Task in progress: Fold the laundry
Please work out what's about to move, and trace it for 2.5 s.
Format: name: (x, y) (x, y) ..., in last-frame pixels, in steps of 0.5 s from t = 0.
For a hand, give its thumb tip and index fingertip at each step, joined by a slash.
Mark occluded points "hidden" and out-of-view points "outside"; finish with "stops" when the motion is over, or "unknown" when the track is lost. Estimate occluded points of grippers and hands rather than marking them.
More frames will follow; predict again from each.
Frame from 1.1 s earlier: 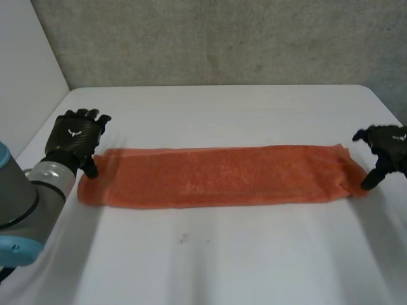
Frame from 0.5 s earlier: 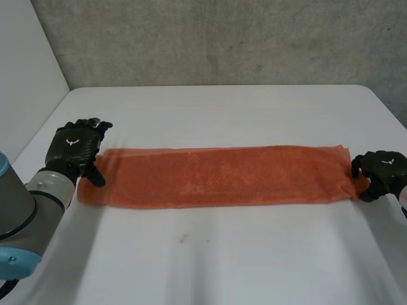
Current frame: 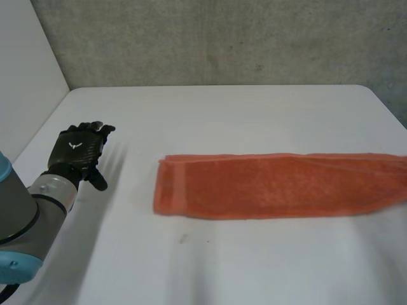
orange towel: (291, 186) (263, 178) (230, 185) (226, 186) (209, 189) (191, 192)
left robot hand: (104, 188)/(114, 128) (107, 189)/(118, 129) (134, 193)/(151, 133) (183, 199)/(206, 142) (155, 190)/(171, 129) (127, 180)/(137, 116)
right robot hand: outside (268, 131)/(251, 110) (235, 191)/(205, 147) (291, 216)/(278, 179) (239, 208)/(219, 163) (187, 200)/(159, 148)

